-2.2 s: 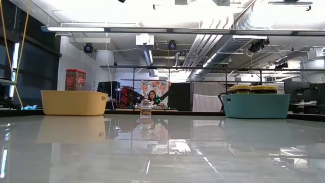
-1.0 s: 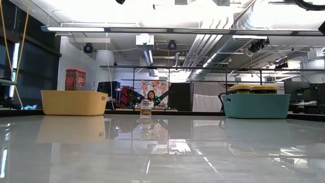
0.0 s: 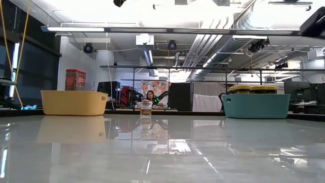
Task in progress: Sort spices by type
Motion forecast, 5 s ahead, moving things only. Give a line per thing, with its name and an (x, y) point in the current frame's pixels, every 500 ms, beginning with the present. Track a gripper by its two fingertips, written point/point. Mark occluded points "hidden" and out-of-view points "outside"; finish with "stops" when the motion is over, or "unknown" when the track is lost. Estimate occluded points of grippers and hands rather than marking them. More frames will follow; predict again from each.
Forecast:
corked glass saffron jar: hidden hidden hidden hidden hidden hidden hidden hidden (19, 106) (45, 107) (70, 108)
robot's left gripper: outside outside outside outside outside outside outside outside outside (69, 71)/(69, 71) (9, 116)/(9, 116)
robot's right gripper: outside outside outside outside (203, 36)/(204, 38) (198, 37)/(202, 44) (203, 40)/(205, 45) (203, 40)/(205, 45) (211, 44)/(213, 49) (210, 45)/(212, 49) (205, 44)/(209, 48)

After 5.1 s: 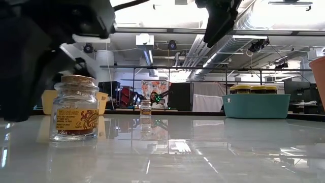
corked glass saffron jar: (75, 108) (149, 109) (182, 110) (205, 110) (241, 110) (241, 110) (241, 110) (241, 110) (241, 110) hidden hidden
robot's left gripper: (10, 123)/(10, 123) (124, 103)/(124, 103) (127, 86)/(127, 86) (162, 114)/(162, 114) (219, 85)/(219, 85) (137, 82)/(137, 82) (146, 45)/(146, 45) (146, 47)/(146, 47) (145, 47)/(145, 47) (146, 56)/(146, 56) (147, 60)/(147, 60)
robot's right gripper: (205, 43)/(209, 48) (216, 48)/(218, 51) (216, 49)/(220, 50) (215, 49)/(219, 51) (220, 44)/(224, 47) (229, 27)/(234, 45) (243, 75)/(225, 83) (252, 118)/(232, 117) (247, 117)/(233, 116) (304, 34)/(288, 49) outside

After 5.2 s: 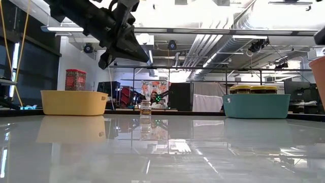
robot's left gripper: (148, 60)/(148, 60) (147, 61)/(147, 61) (147, 61)/(147, 61) (147, 61)/(147, 61) (147, 61)/(147, 61) (147, 61)/(147, 61) (147, 61)/(147, 61) (142, 48)/(142, 48) (118, 36)/(118, 36) (118, 39)/(118, 39) (119, 40)/(119, 40)
robot's right gripper: outside outside outside outside outside outside outside outside (152, 52)/(158, 57) (147, 81)/(158, 88) (139, 96)/(151, 99)

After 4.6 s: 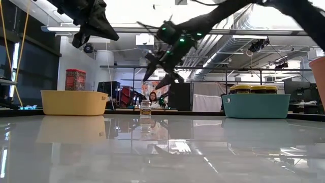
corked glass saffron jar: (146, 109) (146, 109) (146, 109) (145, 109) (136, 109) (135, 109) (134, 109) (135, 109) (167, 109) (197, 109) (197, 109)
robot's right gripper: (145, 81)/(156, 89) (140, 100)/(152, 103) (145, 104)/(155, 105) (146, 103)/(150, 103) (153, 100)/(153, 100) (129, 90)/(129, 90) (138, 99)/(138, 99) (138, 102)/(138, 102) (173, 109)/(173, 109) (207, 77)/(207, 77) (204, 22)/(204, 23)

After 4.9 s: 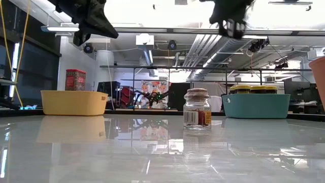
corked glass saffron jar: (197, 109) (197, 109) (197, 109) (197, 109) (197, 109) (250, 57) hidden hidden hidden hidden hidden
robot's left gripper: (117, 37)/(117, 37) (121, 36)/(121, 36) (126, 53)/(126, 53) (144, 28)/(144, 28) (143, 28)/(143, 28) (143, 31)/(143, 31) (143, 35)/(143, 35) stops
robot's right gripper: (213, 26)/(213, 26) (196, 51)/(185, 64) (201, 71)/(188, 81) (207, 98)/(191, 103) (200, 114)/(189, 116) (223, 55)/(213, 64) outside outside outside outside outside

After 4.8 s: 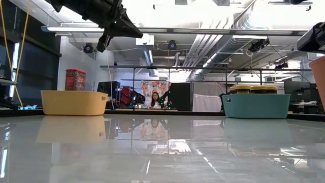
robot's left gripper: (142, 37)/(142, 37) (141, 38)/(141, 38) (142, 39)/(142, 39) (133, 1)/(133, 1) (102, 6)/(102, 6) (101, 31)/(101, 31) (101, 31)/(101, 31) (95, 60)/(95, 60) (86, 61)/(86, 61) (84, 37)/(84, 37) (84, 42)/(84, 42)
robot's right gripper: outside outside outside (310, 13)/(292, 32) (237, 19)/(237, 19) (263, 14)/(263, 14) (232, 34)/(232, 34) (246, 47)/(246, 47) (250, 75)/(250, 75) (256, 34)/(256, 34) (257, 39)/(257, 39)

